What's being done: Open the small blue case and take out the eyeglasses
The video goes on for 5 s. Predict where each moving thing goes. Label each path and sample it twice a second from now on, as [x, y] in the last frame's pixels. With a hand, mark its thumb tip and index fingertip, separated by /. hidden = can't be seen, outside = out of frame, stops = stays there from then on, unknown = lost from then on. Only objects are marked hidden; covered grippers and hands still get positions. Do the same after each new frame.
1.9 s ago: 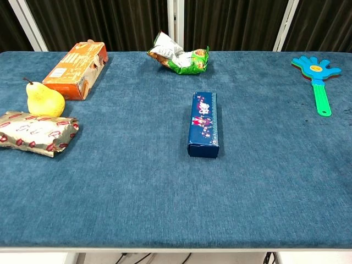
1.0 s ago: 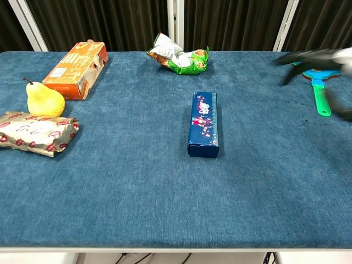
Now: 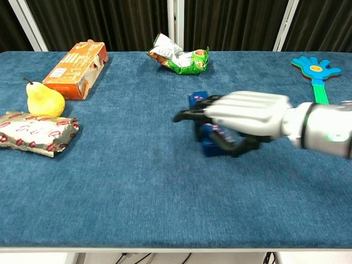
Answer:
small blue glasses case: [210, 124] [216, 119] [216, 119] [213, 118] [212, 117] [213, 117] [213, 117] [213, 116] [208, 112] [206, 110] [206, 110]
five-fingered robot hand: [212, 134]/[199, 140] [274, 125]/[257, 125] [247, 141]/[219, 89] [233, 129]/[213, 94] [223, 120]/[209, 99] [222, 117]/[211, 103] [221, 117]/[210, 103] [219, 110]/[209, 98] [211, 89]/[200, 74] [218, 84]/[206, 75] [242, 101]/[229, 104]

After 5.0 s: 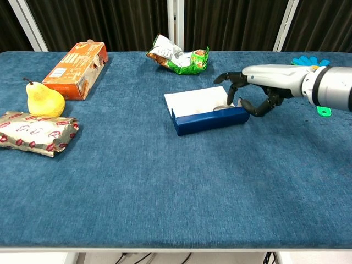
small blue glasses case: [206, 110] [213, 120] [215, 137] [215, 137] [251, 153] [257, 158] [256, 157] [247, 137] [228, 111] [221, 108] [221, 110]
wire-rimmed eyeglasses: [212, 114] [209, 122] [204, 136] [204, 136] [235, 141] [243, 142] [243, 140] [236, 122] [222, 100] [228, 117] [237, 131]
five-fingered robot hand: [242, 101]/[229, 104] [250, 129]/[230, 128] [198, 116]/[179, 119] [171, 113]/[162, 120] [239, 104]/[228, 114] [247, 128]/[233, 122] [242, 129]/[228, 125] [233, 111]/[221, 108] [219, 85]/[210, 81] [214, 86]/[205, 78] [225, 101]/[211, 81]

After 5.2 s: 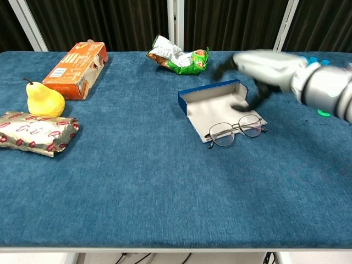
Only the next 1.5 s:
wire-rimmed eyeglasses: [237, 131] [235, 130] [230, 130] [223, 131]
five-fingered robot hand: [232, 107]/[215, 80] [235, 128]/[225, 119] [231, 128]/[226, 124] [225, 129]/[222, 125]

